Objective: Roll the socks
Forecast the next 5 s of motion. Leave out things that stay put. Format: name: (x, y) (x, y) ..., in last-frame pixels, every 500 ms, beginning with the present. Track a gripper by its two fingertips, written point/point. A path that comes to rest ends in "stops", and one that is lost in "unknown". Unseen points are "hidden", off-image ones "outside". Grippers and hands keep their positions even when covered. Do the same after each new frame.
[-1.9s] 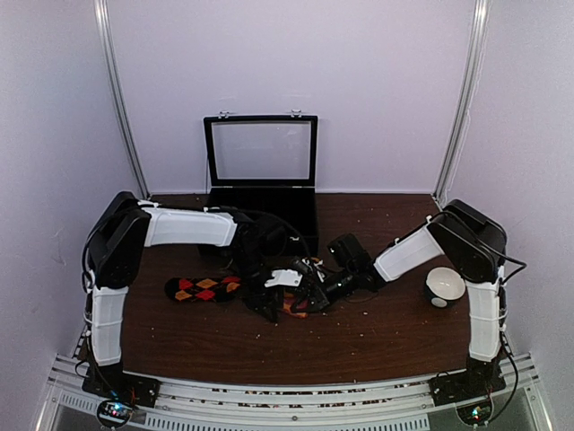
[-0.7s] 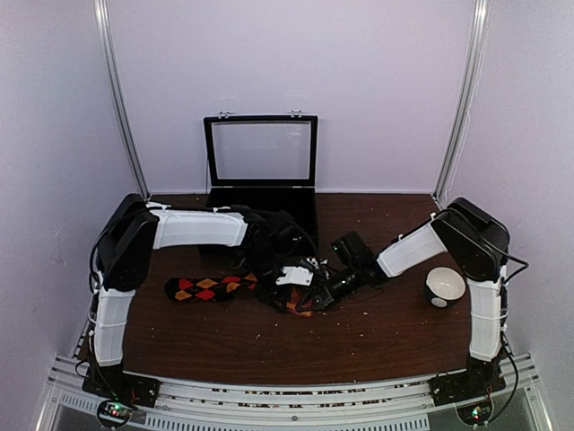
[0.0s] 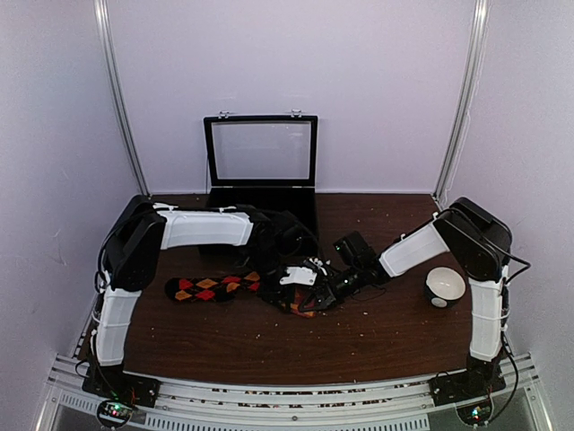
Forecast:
left gripper: (288, 313)/(292, 303) (293, 314)/(297, 310) (291, 315)/(294, 313) (287, 315)/(291, 313) (286, 315)/(290, 313) (285, 314)/(289, 312) (280, 309)/(285, 307) (269, 289)/(279, 285) (277, 297)/(285, 289) (284, 305)/(291, 294) (290, 309)/(296, 299)
right gripper: (300, 311)/(300, 305) (307, 310)/(309, 305) (319, 318)/(321, 314) (319, 337)/(325, 326) (304, 339)/(309, 322) (295, 329)/(297, 313) (298, 321)/(300, 308) (300, 310)/(302, 305) stops

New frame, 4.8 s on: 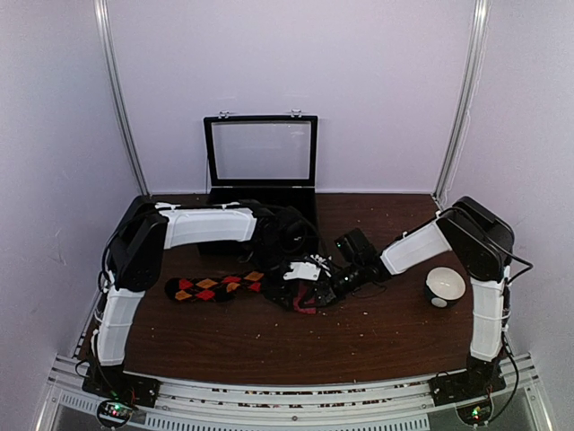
left gripper: (289, 310)/(295, 296) (294, 308)/(298, 304) (293, 309)/(298, 306) (286, 312)/(292, 306) (288, 310)/(295, 299) (295, 308)/(302, 294) (301, 309)/(306, 300) (304, 310)/(309, 306) (303, 311)/(308, 309) stops
right gripper: (300, 307)/(301, 302) (302, 306)/(304, 302) (310, 308)/(312, 303) (315, 311)/(316, 305) (312, 312)/(314, 307) (311, 312)/(312, 307) (311, 312)/(312, 307) (314, 314)/(315, 309) (325, 317)/(327, 312) (338, 316)/(340, 310) (342, 311)/(344, 304)

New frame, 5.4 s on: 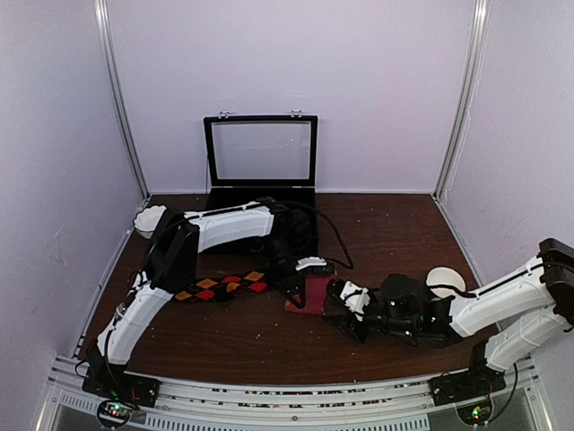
maroon and orange sock: (312, 294) (312, 294) (312, 294) (310, 290) (309, 289) (311, 300) (312, 304) (313, 305) (316, 305) (315, 306) (311, 308)
left gripper: (300, 308)/(304, 306) (300, 308)/(304, 306) (300, 308)/(304, 306) (291, 304)/(297, 302) (272, 293)/(280, 288) (282, 309)/(288, 295) (292, 321)/(300, 305) (297, 316)/(303, 304) (300, 314)/(305, 310) (298, 316)/(303, 314) (295, 320)/(299, 318)
right gripper: (322, 318)/(330, 303) (310, 323)/(314, 307) (308, 321)/(311, 305) (307, 314)/(310, 302) (304, 308)/(306, 303) (307, 317)/(309, 311) (309, 316)/(309, 311) (310, 315)/(311, 310) (319, 319)/(321, 314) (330, 339)/(336, 327) (317, 344)/(322, 328)

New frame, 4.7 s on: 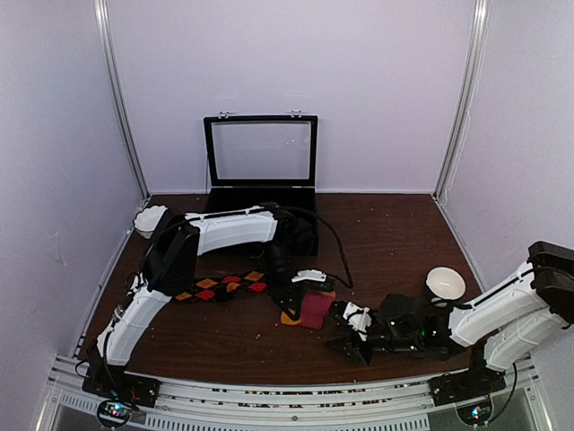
left gripper: (294, 320)/(299, 318) (295, 321)/(300, 319) (295, 321)/(300, 319) (283, 303)/(287, 299) (289, 306)/(295, 298) (296, 310)/(302, 297) (304, 310)/(309, 302) (309, 314)/(313, 310) (299, 320)/(304, 318) (291, 324)/(295, 322) (291, 323)/(296, 321)
right gripper: (324, 344)/(332, 330) (313, 345)/(318, 327) (308, 335)/(310, 319) (309, 322)/(312, 312) (313, 317)/(315, 309) (317, 313)/(319, 307) (318, 312)/(319, 306) (322, 316)/(323, 311) (325, 330)/(330, 320) (322, 344)/(330, 329) (309, 351)/(317, 334)

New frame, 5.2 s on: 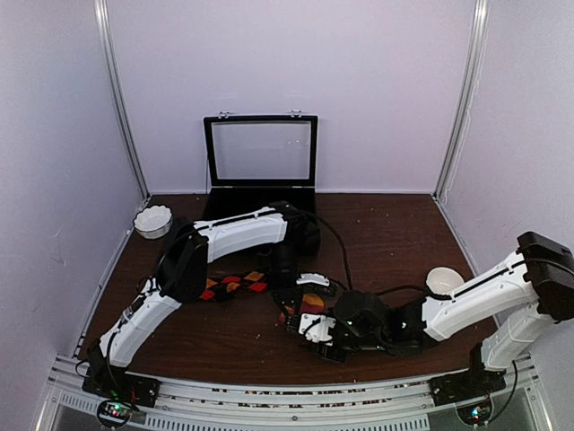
maroon and orange sock: (303, 312) (302, 311) (302, 312) (304, 311) (307, 309) stops
left gripper: (291, 323)/(296, 321) (290, 321)/(295, 319) (287, 312)/(292, 308) (287, 310)/(294, 302) (291, 313)/(298, 302) (296, 317)/(303, 301) (302, 312)/(308, 304) (304, 312)/(309, 308) stops
right gripper: (302, 345)/(308, 327) (299, 334)/(302, 318) (303, 328)/(305, 316) (305, 323)/(307, 313) (306, 318)/(308, 310) (307, 313)/(308, 307) (310, 313)/(310, 307) (315, 315)/(317, 310) (325, 324)/(327, 320) (346, 322)/(347, 316) (336, 336)/(344, 331)

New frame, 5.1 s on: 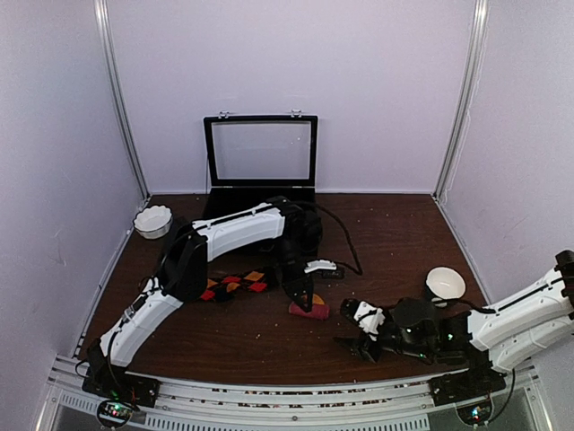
maroon and orange sock: (310, 307) (307, 316) (305, 314) (302, 312) (300, 309) (300, 308) (300, 308) hidden hidden hidden (286, 272)
left gripper: (307, 312)/(311, 310) (302, 319)/(308, 317) (295, 308)/(301, 307) (288, 298)/(295, 296) (282, 291)/(288, 287) (244, 231)/(264, 224) (239, 283)/(261, 274) (260, 311)/(280, 296) (282, 331)/(303, 313) (282, 319)/(301, 306) (276, 271)/(283, 268)
right gripper: (334, 339)/(343, 334) (312, 334)/(314, 320) (308, 327)/(310, 316) (304, 321)/(306, 313) (300, 314)/(302, 309) (301, 312)/(302, 307) (301, 312)/(302, 307) (304, 313)/(305, 307) (306, 313)/(307, 306) (308, 307)/(308, 300) (309, 291)/(310, 286)

